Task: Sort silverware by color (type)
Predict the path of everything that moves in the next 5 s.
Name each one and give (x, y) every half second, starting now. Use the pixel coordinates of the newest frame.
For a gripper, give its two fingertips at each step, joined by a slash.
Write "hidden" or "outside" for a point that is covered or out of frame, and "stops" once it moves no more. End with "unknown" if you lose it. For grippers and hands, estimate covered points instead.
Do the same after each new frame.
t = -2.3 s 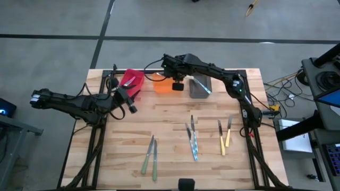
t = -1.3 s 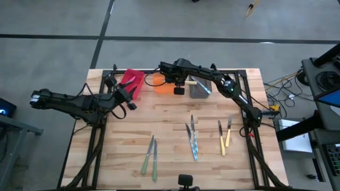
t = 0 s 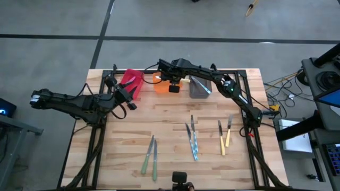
robot's left gripper: (134, 82)/(137, 85) (134, 82)/(137, 85) (134, 82)/(137, 85) (133, 82)/(136, 86) (135, 93)/(138, 96) (138, 103)/(140, 107) (142, 125)/(144, 127) (142, 150)/(145, 152) (144, 153)/(147, 156) (142, 153)/(145, 156) (141, 150)/(147, 154)
robot's right gripper: (174, 80)/(174, 79) (173, 80)/(173, 78) (173, 79)/(174, 78) (170, 84)/(170, 83) (167, 91)/(167, 90) (169, 97)/(169, 96) (174, 94)/(174, 93) (183, 96)/(183, 94) (186, 97)/(186, 95) stops

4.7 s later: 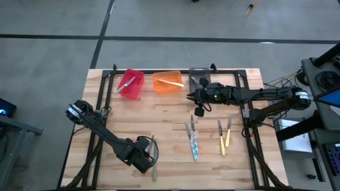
green-handled knife: (148, 155) (148, 155) (148, 155) (148, 155) (148, 154) (147, 152) (145, 150) (144, 149) (138, 142) (133, 122) (128, 102)
robot's left gripper: (140, 151)/(145, 155) (143, 151)/(148, 155) (143, 151)/(148, 156) (143, 152)/(148, 156) (140, 149)/(145, 152) (142, 150)/(143, 150) (143, 149)/(143, 150) (142, 148)/(142, 148) (137, 142)/(137, 142) (132, 122)/(133, 122) (128, 99)/(128, 99)

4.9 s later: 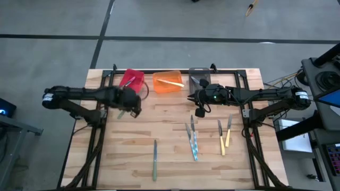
green-handled knife: (129, 104) (126, 94) (122, 83) (121, 78) (123, 80) (123, 83) (123, 85) (125, 86) stops
robot's left gripper: (129, 103)/(130, 103) (119, 86)/(120, 87) (120, 75)/(120, 75) (119, 78)/(119, 78) (122, 79)/(122, 80) (122, 83)/(122, 84) (122, 86)/(122, 86) (124, 86)/(124, 87) stops

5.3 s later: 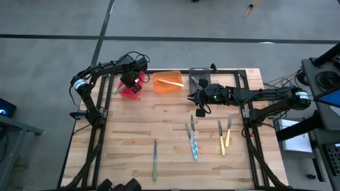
robot's left gripper: (126, 86)/(127, 87) (126, 85)/(127, 86) (145, 81)/(147, 83) (149, 108)/(149, 111) (148, 112)/(148, 115) (150, 111)/(150, 113) (151, 110)/(151, 113) (151, 111)/(151, 114) (151, 109)/(151, 112) stops
robot's right gripper: (187, 98)/(187, 97) (187, 99)/(187, 97) (187, 99)/(187, 97) (188, 102)/(189, 101) (185, 99)/(185, 98) (181, 110)/(181, 109) (174, 121)/(174, 120) (176, 127)/(177, 125) (189, 139)/(190, 138) (190, 143)/(191, 142) (189, 143)/(193, 140)

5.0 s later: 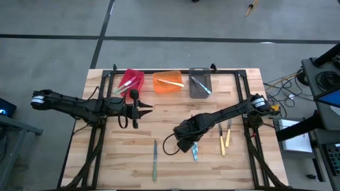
robot's left gripper: (153, 107)/(152, 110) (152, 107)/(152, 110) (151, 109)/(151, 111) (145, 107)/(145, 110) (140, 106)/(140, 109) (139, 116)/(139, 119) (140, 118)/(139, 121) (140, 121)/(139, 123) (138, 120)/(138, 123) stops
robot's right gripper: (189, 143)/(193, 140) (189, 142)/(192, 140) (193, 142)/(196, 139) (195, 142)/(198, 139) (194, 141)/(197, 138) (194, 140)/(197, 137) (195, 139)/(198, 136) (195, 138)/(198, 136) (195, 138)/(198, 136) (194, 141)/(197, 139) (196, 138)/(199, 136)

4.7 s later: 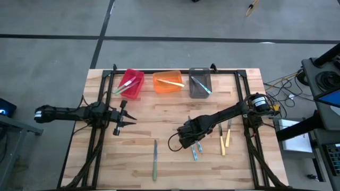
blue-handled knife: (195, 134) (195, 134) (195, 134) (191, 129) (182, 115) (182, 95) (195, 86) (200, 84) stops
robot's right gripper: (192, 142)/(195, 140) (196, 139)/(199, 136) (195, 138)/(197, 137) (196, 134)/(196, 133) (186, 123)/(186, 123) (184, 100)/(185, 99) (197, 87)/(197, 87) (205, 88)/(205, 88) stops

